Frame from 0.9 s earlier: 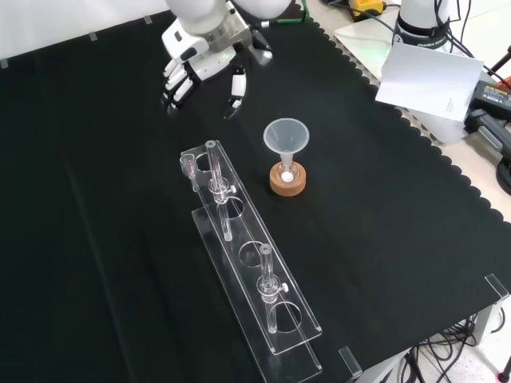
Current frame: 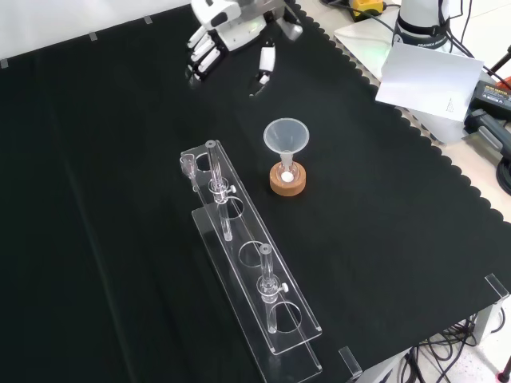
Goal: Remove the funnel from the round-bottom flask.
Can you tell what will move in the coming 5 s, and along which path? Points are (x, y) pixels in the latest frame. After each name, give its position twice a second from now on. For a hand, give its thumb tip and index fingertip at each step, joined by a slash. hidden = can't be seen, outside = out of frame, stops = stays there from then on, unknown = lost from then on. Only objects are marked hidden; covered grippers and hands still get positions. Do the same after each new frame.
white five-fingered robot hand: (252, 96)/(194, 86) (278, 101)/(215, 95) (304, 107)/(237, 104) (317, 116)/(245, 119) (326, 127)/(250, 134) (325, 133)/(251, 144) (324, 139)/(253, 154) (321, 141)/(254, 157) (319, 142)/(255, 158) (316, 142)/(257, 157) (314, 138)/(262, 151)

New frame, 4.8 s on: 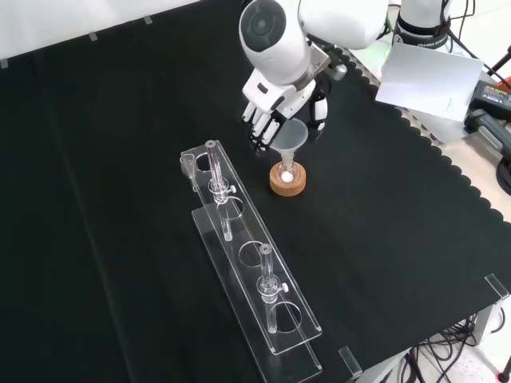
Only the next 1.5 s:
translucent plastic funnel: (287, 141) (291, 134) (294, 126) (295, 122)
white five-fingered robot hand: (312, 140)/(260, 155) (316, 133)/(264, 147) (321, 126)/(267, 138) (323, 122)/(269, 133)

